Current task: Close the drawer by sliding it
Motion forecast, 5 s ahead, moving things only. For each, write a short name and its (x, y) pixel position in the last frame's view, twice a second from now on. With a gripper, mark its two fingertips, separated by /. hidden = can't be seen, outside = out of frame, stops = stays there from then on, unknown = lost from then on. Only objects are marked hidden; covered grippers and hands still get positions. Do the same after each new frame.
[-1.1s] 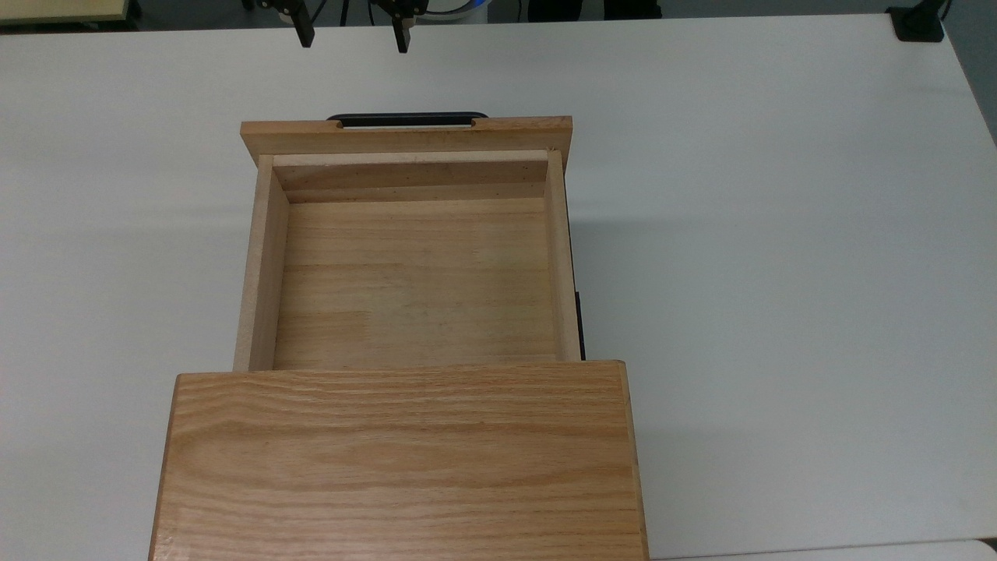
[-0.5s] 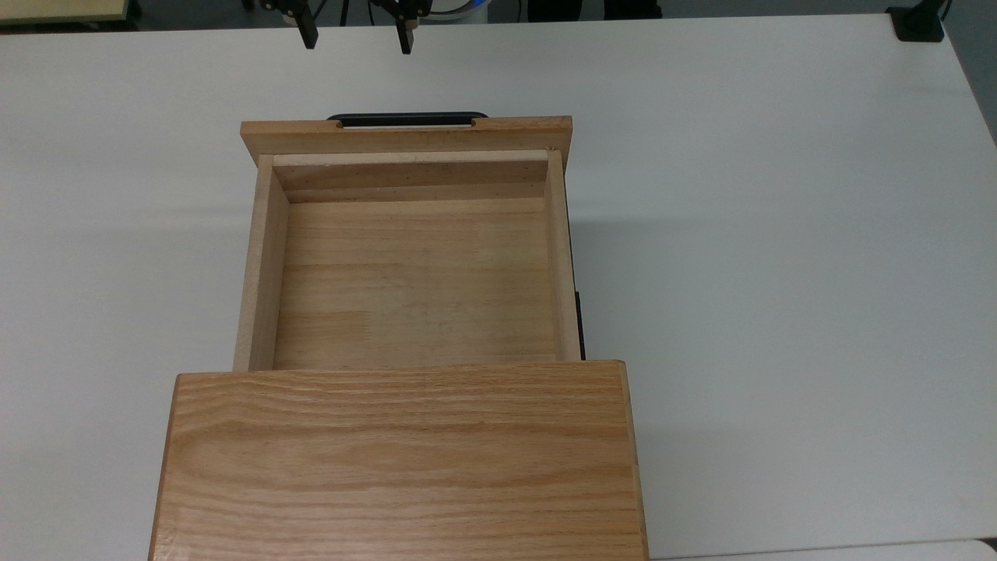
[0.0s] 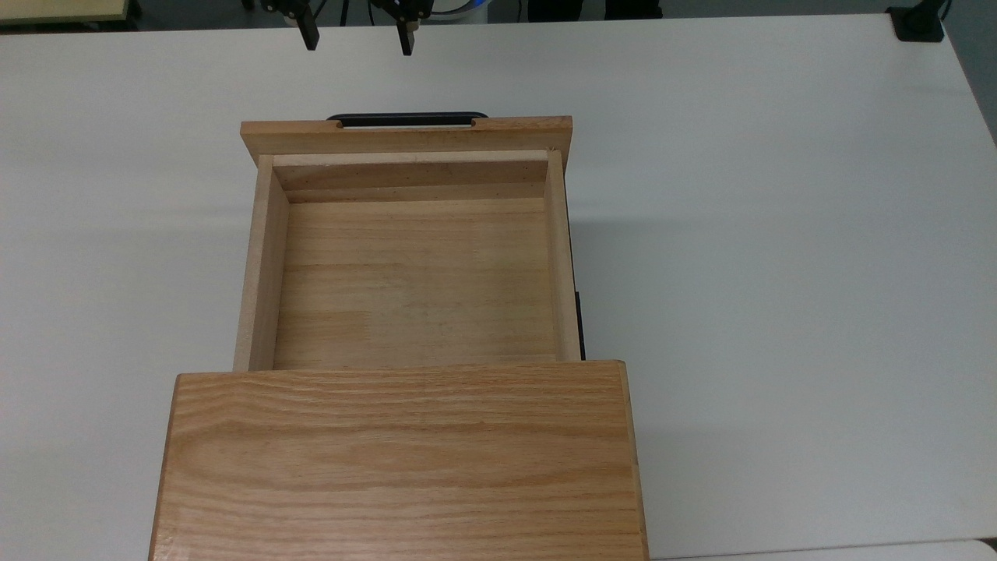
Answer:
wooden drawer with black handle: (411, 262) (411, 262) (411, 262) (411, 262) (411, 268) (410, 313) (408, 382) (407, 450) (406, 496) (405, 524) (405, 524)
gripper: (320, 46)/(407, 50) (318, 50)/(406, 50) (327, 45)/(394, 46) (400, 68)/(401, 68) (428, 134)/(429, 134) (417, 162)/(417, 162) (394, 227)/(395, 227) (395, 286)/(395, 286) (404, 323)/(405, 323) (407, 344)/(408, 344) (390, 304)/(390, 304)

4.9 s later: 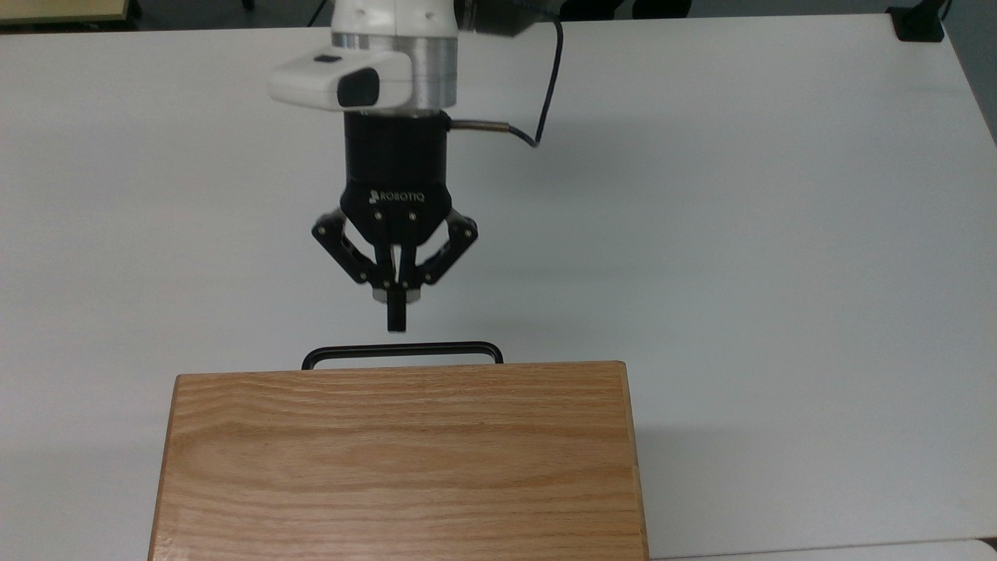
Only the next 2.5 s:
gripper: (396, 331)/(397, 331) (392, 179)/(393, 179) (384, 69)/(385, 69) (373, 24)/(373, 24) (325, 21)/(366, 24) (288, 13)/(377, 21)

